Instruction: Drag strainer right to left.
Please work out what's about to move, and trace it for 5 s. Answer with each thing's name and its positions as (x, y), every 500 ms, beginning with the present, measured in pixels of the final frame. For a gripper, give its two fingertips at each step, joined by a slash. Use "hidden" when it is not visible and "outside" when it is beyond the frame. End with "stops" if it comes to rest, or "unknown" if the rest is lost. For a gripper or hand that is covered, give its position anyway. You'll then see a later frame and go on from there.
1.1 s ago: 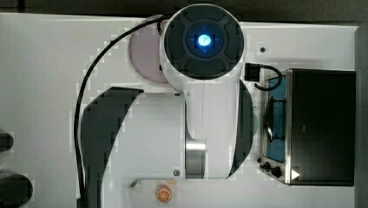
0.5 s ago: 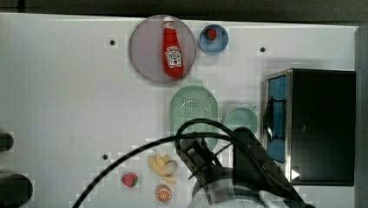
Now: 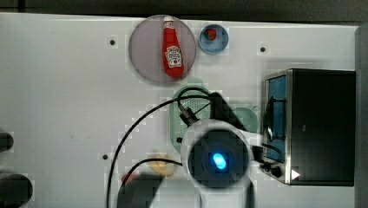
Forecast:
green oval strainer: (194, 120) (194, 120) (194, 120) (193, 119) (189, 119) (175, 124) (155, 123) (132, 121) (114, 120) (100, 121) (87, 123)
gripper: (213, 151)/(192, 122) (199, 149)/(189, 123) (194, 134)/(189, 109) (189, 143)/(187, 120) (175, 138)/(172, 116) (161, 143)/(161, 120) (138, 138)/(138, 116) (119, 140)/(119, 117) (99, 136)/(99, 113) (80, 136)/(81, 113) (72, 139)/(73, 115)

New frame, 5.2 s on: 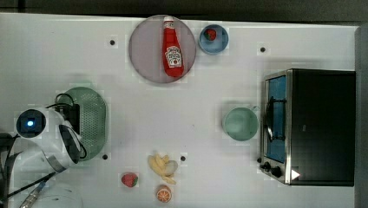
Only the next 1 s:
gripper: (68, 139)/(69, 116) (69, 136)/(66, 112) (97, 119)/(84, 93)

